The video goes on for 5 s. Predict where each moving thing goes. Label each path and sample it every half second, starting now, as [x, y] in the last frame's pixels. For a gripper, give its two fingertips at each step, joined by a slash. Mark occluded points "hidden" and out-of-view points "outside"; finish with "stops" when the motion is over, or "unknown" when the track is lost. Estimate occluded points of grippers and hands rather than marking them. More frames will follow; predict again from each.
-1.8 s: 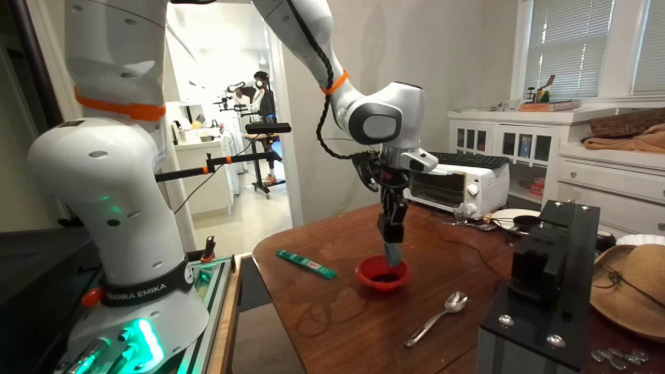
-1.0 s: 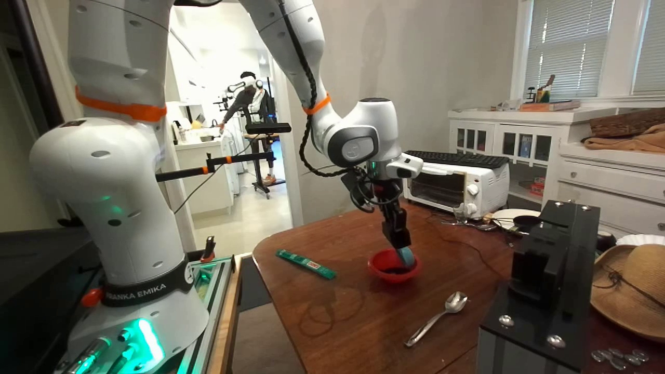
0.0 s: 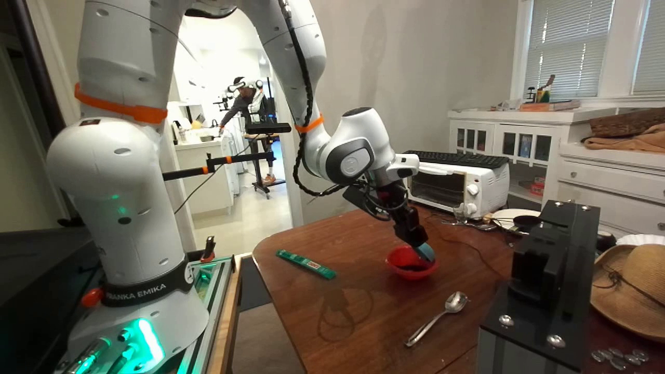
teal spatula with black grip: [418, 240] [423, 237] [420, 239] [412, 239] [412, 238] [409, 239] [404, 239] [411, 236] [410, 239] [413, 235] [414, 232]
gripper: [412, 234]/[402, 228] [418, 233]/[407, 228] [414, 236]/[403, 230] [402, 238]/[392, 233] [404, 232]/[394, 228] [403, 233]/[393, 229] [397, 234]/[388, 229] [404, 230]/[395, 225] [402, 233]/[393, 228] [406, 219]/[397, 215] [407, 223]/[399, 218]

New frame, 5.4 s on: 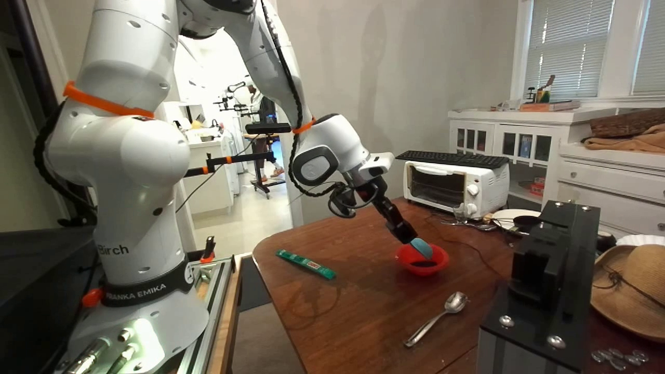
teal spatula with black grip: [410, 237] [401, 212] [405, 213] [412, 211] [420, 207] [428, 203] [440, 206] [456, 214] [471, 221] [490, 215] [510, 214]
gripper: [402, 231]/[395, 225] [394, 208]/[387, 202] [397, 200]/[392, 191] [401, 208]/[401, 197] [395, 195]/[399, 185] [413, 194]/[421, 185] [435, 197]/[444, 188] [460, 211]/[468, 201] [465, 213]/[472, 203] [477, 209]/[485, 199] [501, 204]/[511, 195]

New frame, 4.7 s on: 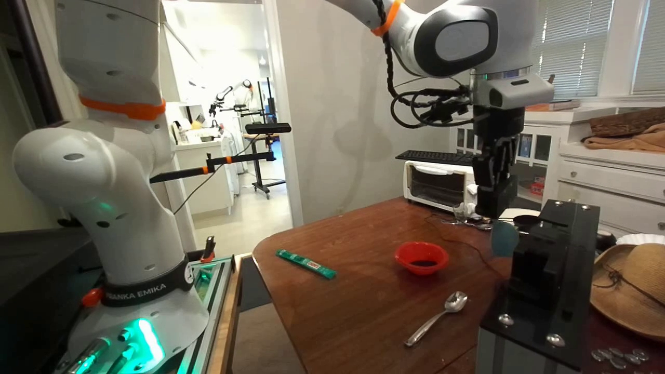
teal spatula with black grip: [500, 211] [519, 217] [531, 219] [545, 222] [551, 225] [553, 228] [554, 233] [563, 236] [568, 238] [565, 237] [562, 236]
gripper: [491, 202]/[499, 193] [511, 207]/[522, 197] [527, 203]/[537, 194] [545, 209]/[554, 200] [553, 211]/[559, 201] [557, 218]/[560, 208] [558, 220]/[561, 210] [567, 222]/[570, 212] [572, 224]/[576, 214] [564, 218]/[572, 201] [562, 202]/[571, 187]

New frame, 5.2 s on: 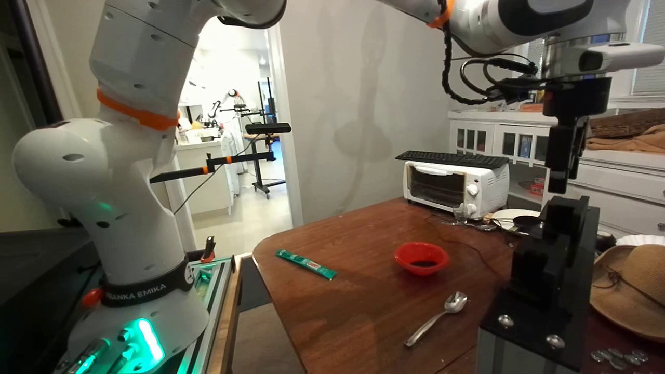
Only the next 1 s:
gripper: [560, 193]/[570, 180] [528, 189]/[528, 179] [487, 194]/[479, 184]

